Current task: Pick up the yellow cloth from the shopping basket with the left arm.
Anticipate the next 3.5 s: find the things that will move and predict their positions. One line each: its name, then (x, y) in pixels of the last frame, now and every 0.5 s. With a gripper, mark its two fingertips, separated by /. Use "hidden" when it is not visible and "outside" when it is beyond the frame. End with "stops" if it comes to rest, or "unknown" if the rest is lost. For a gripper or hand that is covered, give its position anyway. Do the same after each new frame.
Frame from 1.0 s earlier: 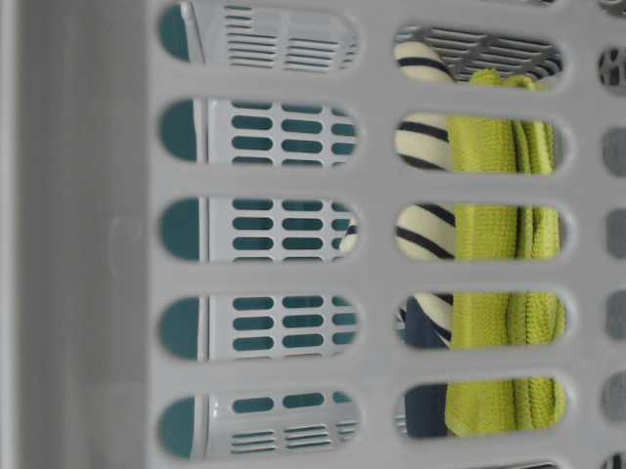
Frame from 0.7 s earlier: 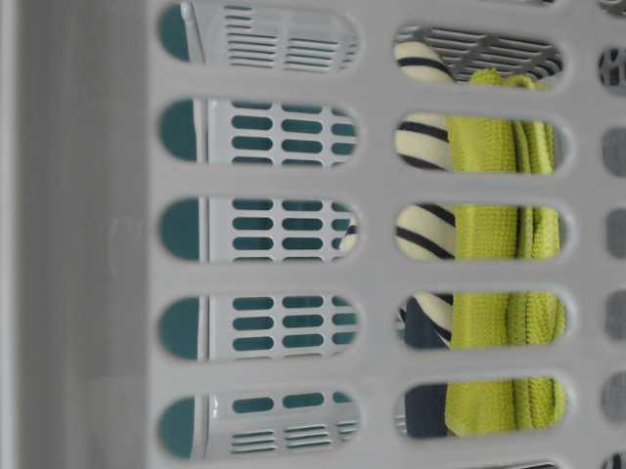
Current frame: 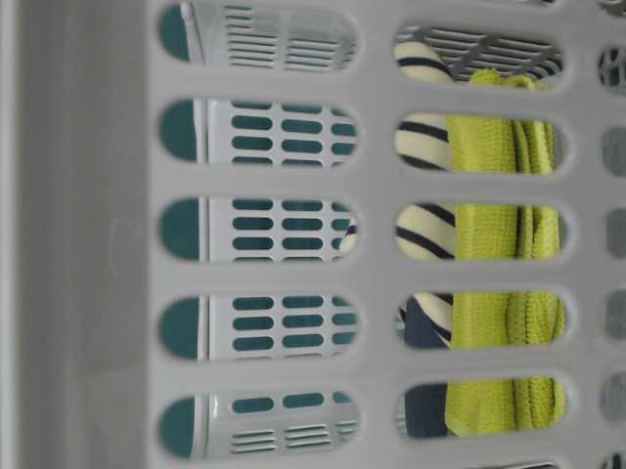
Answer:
yellow cloth: (503, 262) (503, 262) (503, 262) (506, 267) (507, 268) (449, 257) hidden hidden
gripper: outside outside (272, 258)/(272, 240) (512, 281)/(472, 258) (554, 273)/(525, 263) (471, 254)/(456, 250) outside outside

